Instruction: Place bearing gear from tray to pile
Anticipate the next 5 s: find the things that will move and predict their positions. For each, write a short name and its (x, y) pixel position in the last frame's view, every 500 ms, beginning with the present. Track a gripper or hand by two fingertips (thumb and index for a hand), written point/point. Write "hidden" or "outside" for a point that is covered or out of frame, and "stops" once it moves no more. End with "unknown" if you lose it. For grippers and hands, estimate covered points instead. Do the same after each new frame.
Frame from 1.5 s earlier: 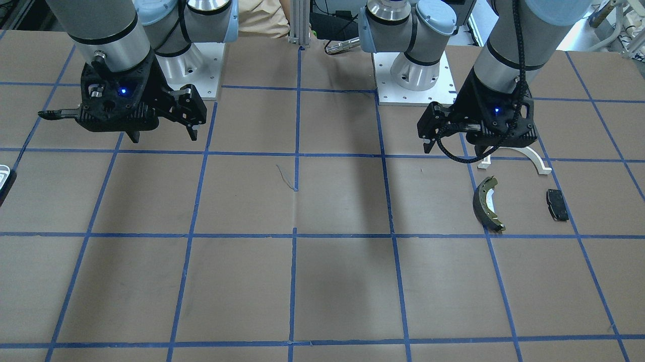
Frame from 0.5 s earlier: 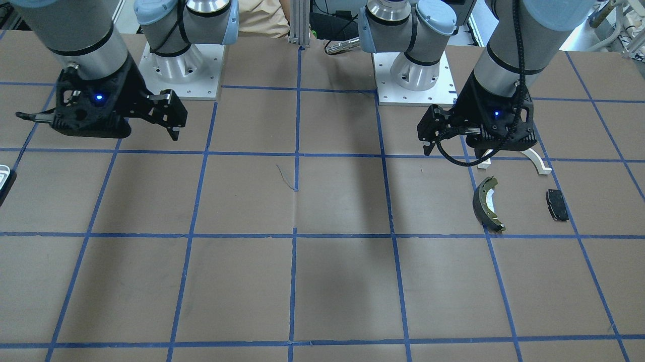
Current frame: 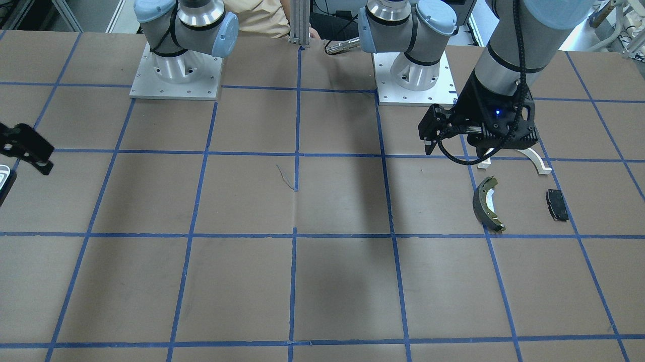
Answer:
robot's right gripper: (47, 169)/outside outside outside outside outside outside outside outside outside stops

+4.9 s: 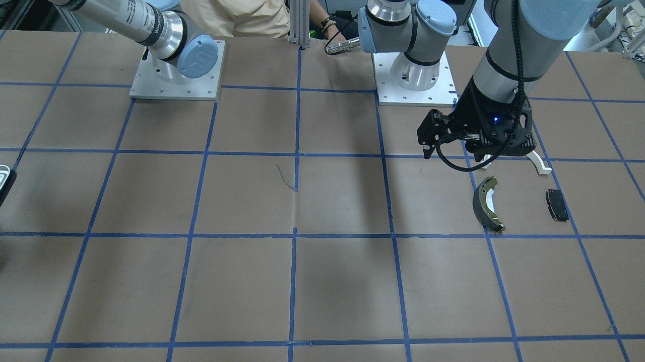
robot's left gripper: (473, 159)/(427, 156) (474, 158)/(428, 156) (472, 159)/(426, 156) (470, 159)/(425, 156) (470, 159)/(425, 156) (470, 159)/(424, 156) (471, 165)/(426, 163) (437, 176)/(394, 173) (371, 195)/(333, 193) (349, 200)/(314, 197) (343, 204)/(310, 201)
robot's right gripper: outside outside outside (113, 263)/(101, 264) (268, 224)/(259, 224) (324, 193)/(315, 192) (326, 210)/(296, 209) (230, 223)/(187, 220) (103, 222)/(55, 223) (24, 195)/outside outside

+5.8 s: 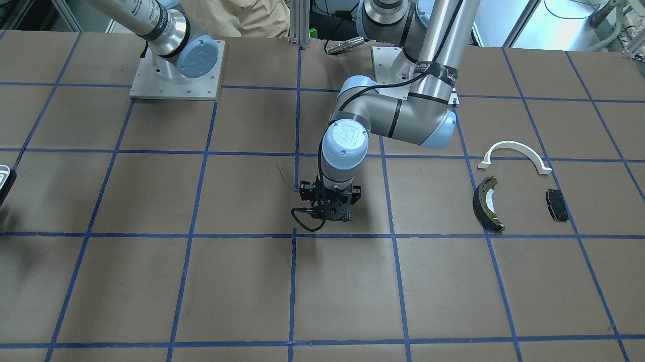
robot's left gripper: (338, 205)/(314, 203) (331, 206)/(318, 204) (331, 211)/(322, 210) (387, 238)/(377, 238) (483, 242)/(473, 241) (537, 226)/(528, 225) (538, 214)/(530, 213) (520, 209)/(512, 208) (518, 207)/(510, 206) (532, 208)/(510, 205) (540, 218)/(502, 215)
robot's right gripper: outside outside outside outside outside outside (81, 240)/(70, 247) (242, 219)/(232, 223) (321, 199)/(312, 201) (327, 199)/(312, 202) (291, 199)/(246, 199)

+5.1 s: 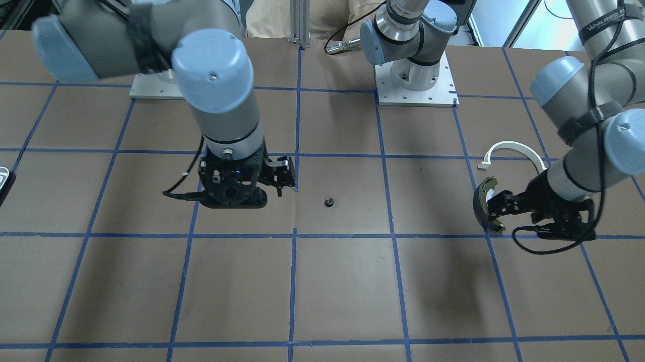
human hand: outside outside outside outside outside (353, 30)/(356, 35) (347, 31)/(350, 37) (338, 33)/(342, 39) stops
robot's left gripper: (531, 219)/(492, 217) (426, 211)/(387, 213) (370, 206)/(334, 208) (350, 199)/(315, 200) (345, 198)/(316, 199) (344, 200)/(317, 200) (342, 200)/(318, 200) (334, 202)/(326, 202) (359, 219)/(349, 219) (465, 227)/(455, 227) (548, 213)/(538, 212)
robot's right gripper: (281, 193)/(234, 194) (212, 145)/(159, 143) (187, 161)/(132, 162) (176, 160)/(121, 160) (174, 161)/(120, 158) (181, 154)/(128, 152) (184, 152)/(131, 150) stops

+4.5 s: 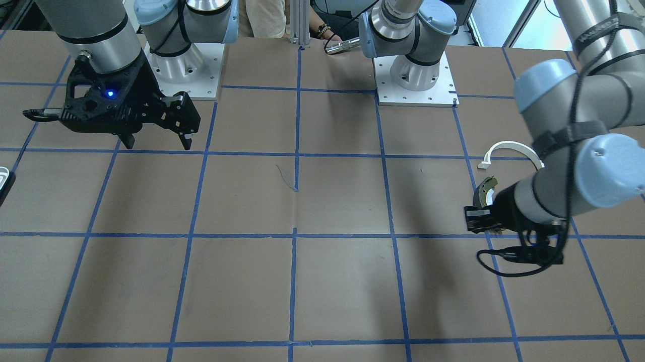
robot's left gripper: (471, 227)/(460, 226) (549, 212)/(540, 211) (542, 214)/(534, 213) (532, 210)/(524, 209) (531, 206)/(523, 205) (532, 206)/(519, 203) (554, 206)/(526, 202) (566, 203)/(526, 200) (519, 183)/(473, 177) (478, 155)/(431, 149) (463, 140)/(417, 133)

